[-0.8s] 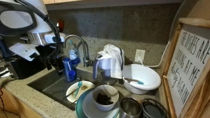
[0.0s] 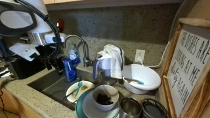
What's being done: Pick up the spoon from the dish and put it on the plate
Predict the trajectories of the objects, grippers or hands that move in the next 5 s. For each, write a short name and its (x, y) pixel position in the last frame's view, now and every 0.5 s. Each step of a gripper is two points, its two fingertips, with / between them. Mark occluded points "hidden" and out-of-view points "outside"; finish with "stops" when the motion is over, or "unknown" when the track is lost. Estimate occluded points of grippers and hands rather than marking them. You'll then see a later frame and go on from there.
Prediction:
gripper: (61, 74)/(51, 69) (69, 81)/(60, 74) (88, 87)/(78, 79) (106, 89)/(95, 81) (119, 88)/(106, 81) (127, 86)/(114, 81) (134, 87)/(120, 82) (135, 82)/(122, 78) (134, 84)/(121, 80) (135, 84)/(122, 81) (135, 82)/(125, 80)

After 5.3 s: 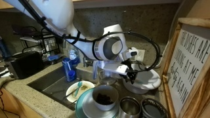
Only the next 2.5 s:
wooden-handled spoon with teal tip: (134, 81) (136, 81) (133, 77) (129, 74) (113, 68) (98, 62)
gripper: (133, 83)/(127, 81) (131, 82)/(127, 81) (130, 77)/(127, 77) (118, 72)/(115, 71) (97, 63)/(95, 64) (81, 52)/(79, 53)

